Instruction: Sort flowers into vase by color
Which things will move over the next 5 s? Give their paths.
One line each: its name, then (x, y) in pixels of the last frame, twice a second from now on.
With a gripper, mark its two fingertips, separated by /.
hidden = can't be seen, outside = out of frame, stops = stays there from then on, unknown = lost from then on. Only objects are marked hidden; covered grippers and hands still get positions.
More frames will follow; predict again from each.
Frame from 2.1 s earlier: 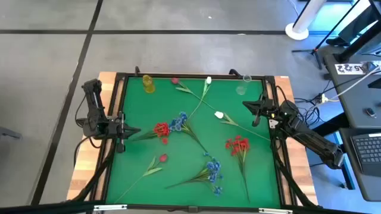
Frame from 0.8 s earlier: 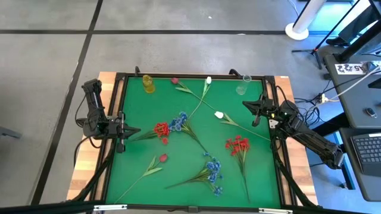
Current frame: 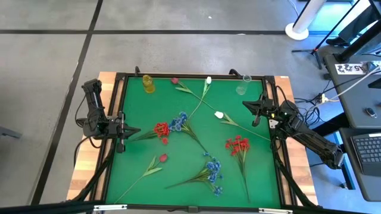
robot's left gripper: (140, 130)/(140, 130) (140, 130)/(140, 130) (140, 130)/(140, 130) (140, 130)/(140, 130) (140, 130)/(140, 130) (140, 130)/(140, 130) (140, 131)/(140, 131) (138, 140)/(138, 140) (143, 137)/(143, 137) (152, 130)/(152, 130) (154, 114)/(154, 114)

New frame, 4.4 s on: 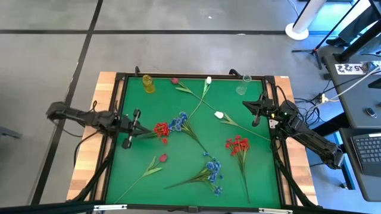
red flower bunch: (152, 134) (152, 134) (152, 134) (152, 134) (152, 134) (152, 134) (152, 134) (152, 134) (152, 135) (152, 133) (155, 123)
robot's left gripper: (150, 132)/(150, 132) (154, 116)/(154, 116) (161, 106)/(161, 106) (162, 105)/(162, 105) (163, 103)/(163, 104) (156, 113)/(156, 114) (151, 128)/(153, 133) (146, 127)/(149, 135) (144, 134)/(147, 141) (146, 135)/(148, 139) (150, 126)/(151, 126)

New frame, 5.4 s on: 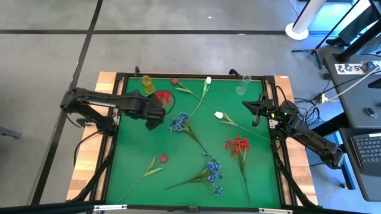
red flower bunch: (154, 109) (168, 87) (154, 64) (140, 58) (135, 55) (138, 54) (141, 60) (145, 69) (146, 73) stops
robot's left gripper: (148, 107)/(148, 108) (177, 89)/(177, 89) (159, 66)/(159, 67) (141, 60)/(142, 60) (137, 59)/(137, 59) (141, 57)/(142, 57) (143, 62)/(143, 62) (145, 73)/(147, 74) (144, 77)/(150, 81) (133, 90)/(140, 96) (146, 111)/(148, 119)

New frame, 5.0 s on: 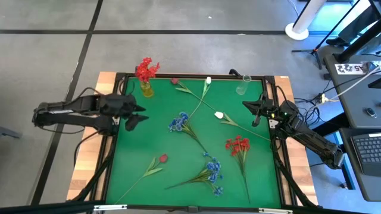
robot's left gripper: (146, 111)/(148, 119) (159, 120)/(157, 130) (162, 124)/(161, 135) (163, 119)/(164, 129) (164, 119)/(165, 128) (164, 118)/(165, 127) (163, 116)/(165, 126) (161, 112)/(164, 121) stops
robot's right gripper: (243, 103)/(243, 103) (243, 103)/(243, 103) (244, 100)/(244, 100) (246, 98)/(246, 98) (254, 94)/(255, 93) (234, 90)/(235, 88) (234, 95)/(235, 93) (242, 118)/(243, 116) (238, 123)/(239, 121) (234, 124)/(238, 118) (233, 128)/(236, 121)

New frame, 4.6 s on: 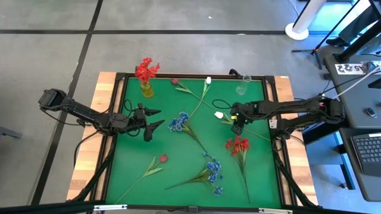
white tulip: (236, 124) (235, 124) (234, 123) (240, 102) (251, 72) (254, 57) (248, 58) (246, 64) stops
robot's left gripper: (161, 112)/(164, 121) (161, 112)/(164, 121) (161, 112)/(164, 121) (162, 110)/(165, 119) (163, 108)/(166, 118) (163, 108)/(166, 117) (163, 108)/(166, 118) (163, 109)/(166, 118) (166, 111)/(169, 121) (176, 115)/(178, 125) (178, 120)/(180, 130)
robot's right gripper: (234, 124)/(237, 118) (233, 127)/(236, 122) (231, 123)/(231, 123) (231, 100)/(231, 100) (248, 70)/(248, 70) (254, 54)/(254, 54) (245, 57)/(246, 56) (246, 67)/(254, 62) (251, 79)/(258, 73) (233, 105)/(235, 98) (215, 128)/(216, 120)

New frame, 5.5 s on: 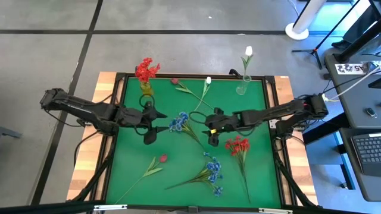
blue flower bunch: (185, 128) (185, 128) (185, 128) (186, 128) (187, 131) (190, 115) (205, 95) (230, 78) (243, 58) (254, 54) (258, 52)
robot's left gripper: (167, 117)/(168, 128) (162, 118)/(164, 129) stops
robot's right gripper: (203, 132)/(204, 124) (196, 131)/(198, 124) (193, 137)/(195, 130) (193, 141)/(195, 135) (194, 136)/(194, 136) (201, 117)/(202, 117) (213, 102)/(213, 102) (231, 81)/(231, 80) (244, 66)/(244, 66) (254, 62)/(254, 62) (256, 61)/(256, 61)

